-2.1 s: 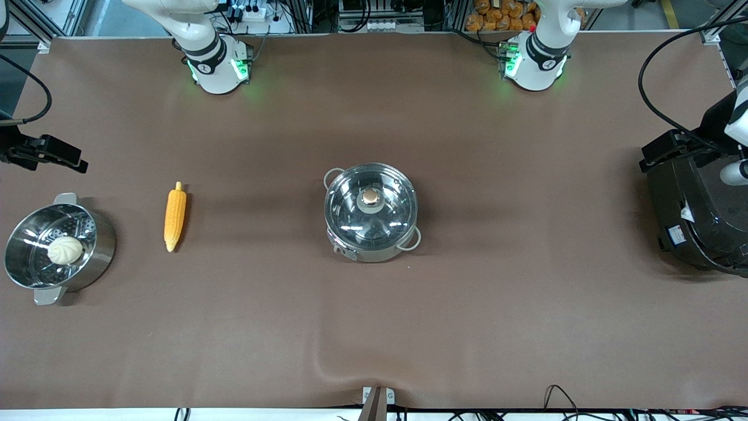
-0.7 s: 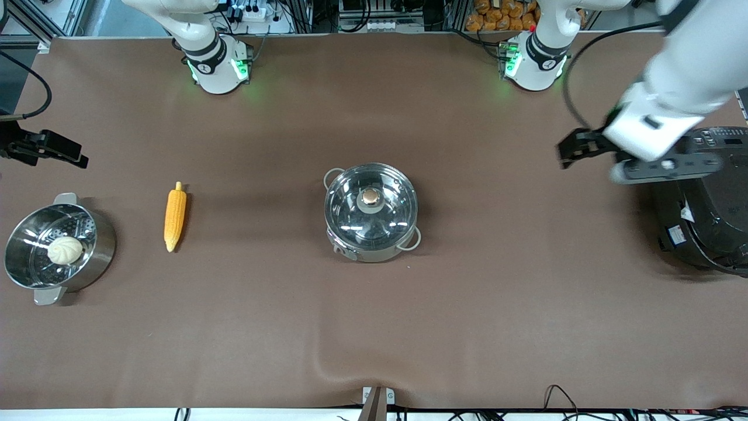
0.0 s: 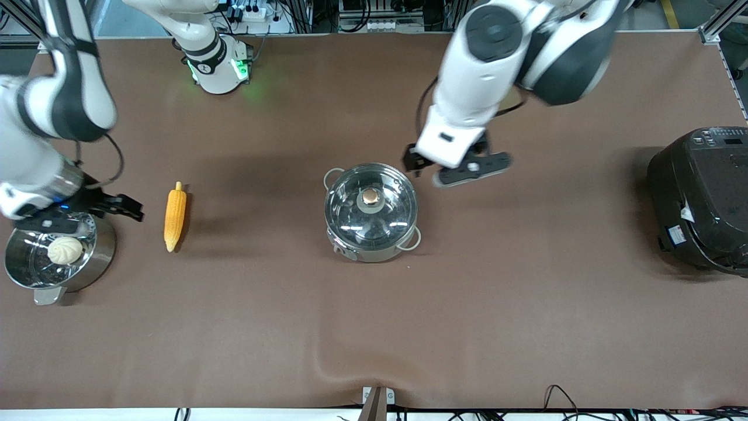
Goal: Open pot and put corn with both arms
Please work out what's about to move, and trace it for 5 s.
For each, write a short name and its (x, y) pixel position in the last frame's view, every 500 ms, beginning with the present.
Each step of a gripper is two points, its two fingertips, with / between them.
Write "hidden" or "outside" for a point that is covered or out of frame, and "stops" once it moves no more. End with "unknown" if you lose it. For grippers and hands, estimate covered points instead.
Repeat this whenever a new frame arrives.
yellow corn cob: (175, 218) (175, 218) (176, 218) (175, 217) (160, 216) (145, 215) (175, 211) (241, 203) (312, 195) (364, 204) (371, 210)
glass lid with knob: (370, 206) (370, 206) (370, 206) (370, 206) (370, 206) (370, 206) (372, 206) (443, 207) (525, 208) (567, 213) (571, 208)
robot's left gripper: (415, 174)/(455, 163) (370, 192)/(404, 177) (359, 198)/(391, 184) (356, 208)/(387, 195) (355, 207)/(384, 195) (361, 206)/(378, 199) (363, 207)/(379, 200) (418, 201)/(438, 195) (522, 207)/(544, 203) (565, 216)/(584, 213) (565, 207)/(583, 205)
robot's right gripper: (104, 215)/(140, 218) (133, 215)/(164, 214) (161, 215)/(190, 213) (168, 215)/(186, 214) (161, 210)/(172, 209) (139, 212)/(151, 210) (171, 208)/(184, 207) (201, 205)/(213, 204) (297, 187)/(310, 186) (357, 192)/(370, 191) (359, 207)/(383, 208)

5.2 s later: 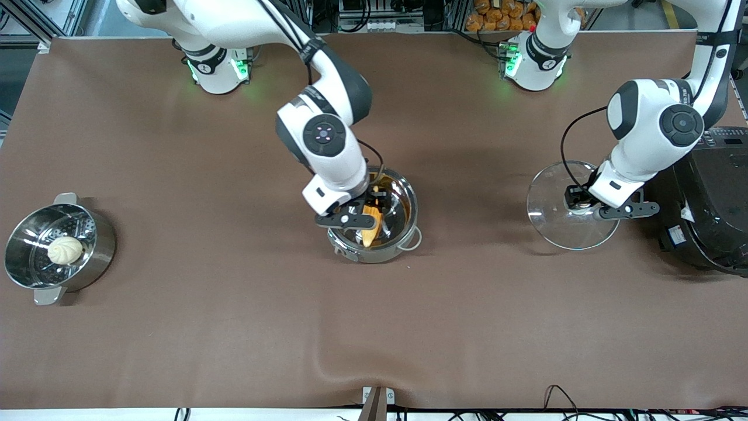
glass lid with knob: (573, 206) (572, 205) (567, 208) (559, 214) stops
robot's left gripper: (571, 206)/(589, 204) (576, 204)/(593, 202) (566, 204)/(582, 203) (553, 215)/(574, 214) (551, 212)/(586, 211) (569, 189)/(612, 185) (592, 167)/(639, 161) (638, 165)/(687, 159) stops
robot's right gripper: (346, 207)/(378, 209) (255, 195)/(295, 199) (138, 200)/(178, 207) (90, 183)/(131, 189) (55, 168)/(99, 176) (49, 158)/(95, 164) (34, 135)/(83, 141) (41, 141)/(89, 144) stops

